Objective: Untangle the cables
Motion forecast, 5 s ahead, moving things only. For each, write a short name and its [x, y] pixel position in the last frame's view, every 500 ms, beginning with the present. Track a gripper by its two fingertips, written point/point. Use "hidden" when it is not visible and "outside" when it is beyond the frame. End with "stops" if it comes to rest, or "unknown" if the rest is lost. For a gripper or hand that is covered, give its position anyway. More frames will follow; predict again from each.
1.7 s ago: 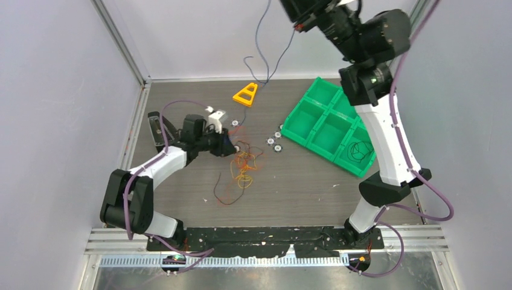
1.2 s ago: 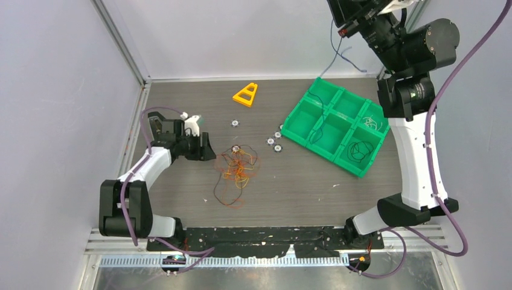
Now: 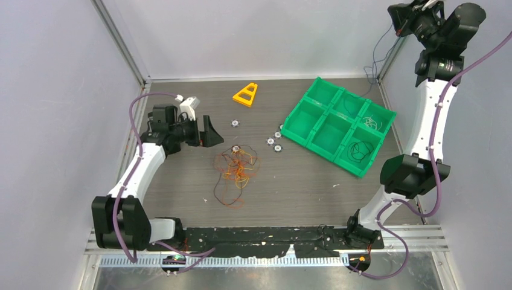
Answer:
blue cable: [370, 75] [361, 86] [352, 97] [346, 105] stops
robot's right gripper: [390, 8]/[390, 8] [382, 17]/[383, 17] [353, 47]/[353, 47] [347, 69]/[347, 69] [349, 80]/[349, 80] [340, 92]/[349, 89] [352, 83]/[354, 83] [345, 83]/[355, 81] [321, 87]/[332, 83] [332, 99]/[341, 95] [330, 102]/[334, 101]

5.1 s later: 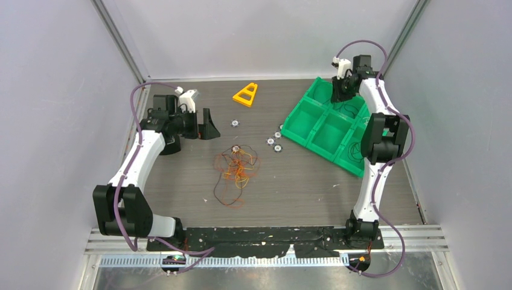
robot's left gripper: [202, 133]/[220, 134] [202, 134]/[220, 135] [202, 134]/[220, 135] [201, 134]/[219, 135] [201, 134]/[220, 135] [200, 134]/[219, 136] [201, 134]/[219, 136] [199, 131]/[217, 136] [214, 153]/[224, 156] [214, 160]/[219, 161] [217, 163]/[222, 164]
robot's right gripper: [332, 101]/[334, 101] [348, 102]/[348, 102] [370, 105]/[371, 105] [380, 104]/[380, 104] [368, 98]/[368, 98] [350, 94]/[351, 93] [345, 106]/[349, 105] [343, 81]/[363, 74] [274, 131]/[285, 120] [243, 156]/[253, 145] [241, 157]/[251, 146]

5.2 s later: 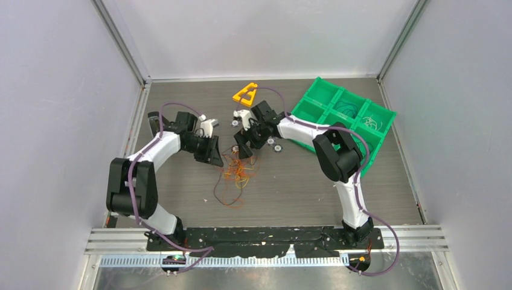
red cable: [236, 162] [237, 161] [226, 147] [207, 138] [204, 138] [215, 141] [206, 111] [216, 102] [239, 121] [229, 124] [216, 107]
yellow cable: [239, 169] [239, 171] [236, 170] [235, 172] [236, 174] [237, 173] [236, 179] [236, 181] [237, 177] stops
orange cable: [235, 177] [236, 176] [232, 167] [217, 156] [213, 152] [219, 154] [226, 176] [233, 191] stops
robot's left gripper: [218, 164]/[223, 164] [225, 160]/[226, 160] [206, 113]/[207, 114] [174, 51]/[174, 52] [197, 77]/[197, 77] [207, 83]/[208, 83] [197, 54]/[198, 55] [190, 52]/[191, 52] [210, 83]/[211, 83] [201, 71]/[202, 71] [200, 65]/[200, 66]
robot's right gripper: [240, 159]/[250, 148] [241, 158]/[249, 149] [243, 158]/[251, 149] [247, 159]/[254, 149] [259, 148]/[268, 131] [207, 129]/[214, 104] [210, 137]/[210, 136] [235, 166]/[241, 149] [269, 170]/[271, 145] [276, 174]/[276, 149] [282, 163]/[288, 140]

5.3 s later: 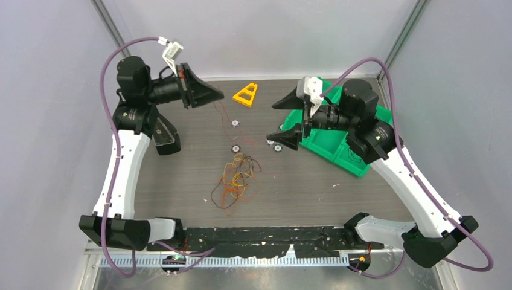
red cable: [238, 136] [259, 160] [259, 155] [253, 134] [251, 118] [248, 104] [257, 117] [261, 129] [260, 128] stops
robot's left gripper: [224, 94]/[224, 94] [243, 123]/[243, 123] [243, 114]/[243, 114] [235, 103]/[235, 103] [216, 118]/[216, 119] [234, 131]/[234, 134] [203, 106]/[213, 121] [224, 113]/[227, 116] [218, 122]/[226, 130] [224, 115]/[231, 126] [234, 130]/[234, 130]
robot's right gripper: [267, 136]/[272, 107] [241, 144]/[239, 116] [238, 143]/[237, 137] [236, 133]/[236, 133] [245, 104]/[245, 103] [239, 79]/[239, 79] [256, 107]/[256, 106] [254, 115]/[254, 115] [255, 113]/[255, 112] [256, 118]/[256, 117] [252, 113]/[252, 113]

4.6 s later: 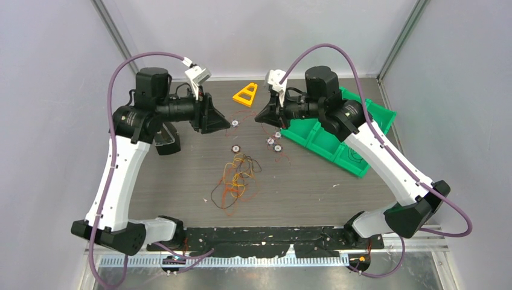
red cable: [258, 131] [256, 130] [253, 124] [261, 110] [288, 85] [314, 61] [329, 65] [324, 87] [322, 85] [322, 92] [322, 94]
robot's left gripper: [226, 118]/[231, 124] [238, 132]/[239, 132] [258, 116]/[259, 117] [226, 108]/[234, 117] [214, 111]/[230, 120] [214, 107]/[231, 115] stops
robot's right gripper: [256, 119]/[256, 118] [249, 110]/[249, 110] [239, 96]/[239, 95] [254, 82]/[255, 81] [301, 55]/[302, 55] [323, 49]/[324, 49] [340, 52]/[340, 52] [330, 83]/[330, 83] [328, 73]/[328, 73] [331, 85]/[331, 85] [334, 91]/[335, 90]

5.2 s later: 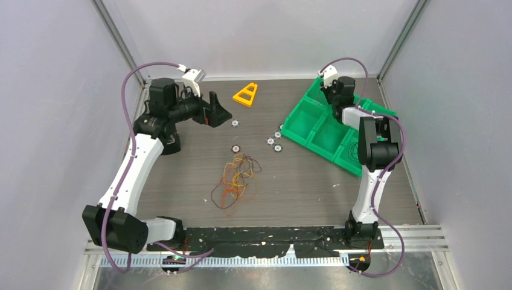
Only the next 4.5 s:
dark brown cable: [235, 180] [235, 180] [235, 180] [235, 180] [236, 180] [247, 158] [258, 137] [269, 115] [284, 91] [298, 74]
yellow cable: [238, 175] [238, 175] [238, 175] [238, 175] [239, 176] [261, 166] [283, 157] [292, 158] [293, 165] [293, 170]
orange cable: [235, 193] [235, 193] [235, 193] [235, 193] [236, 193] [252, 178] [268, 162] [278, 156] [281, 161] [283, 164]
robot's left gripper: [214, 107]/[231, 114] [211, 114]/[229, 121] [218, 144]/[228, 150] [229, 170]/[233, 172] [230, 170]/[235, 171] [221, 173]/[221, 174] [214, 149]/[226, 157] [250, 113]/[262, 132] [267, 133]/[279, 149] [280, 148]/[292, 161]
robot's right gripper: [327, 91]/[331, 89] [315, 85]/[331, 76] [300, 101]/[313, 90] [258, 155]/[266, 149] [245, 162]/[251, 158] [259, 133]/[259, 133] [271, 104]/[271, 104] [261, 87]/[261, 87] [278, 20]/[278, 19] outside

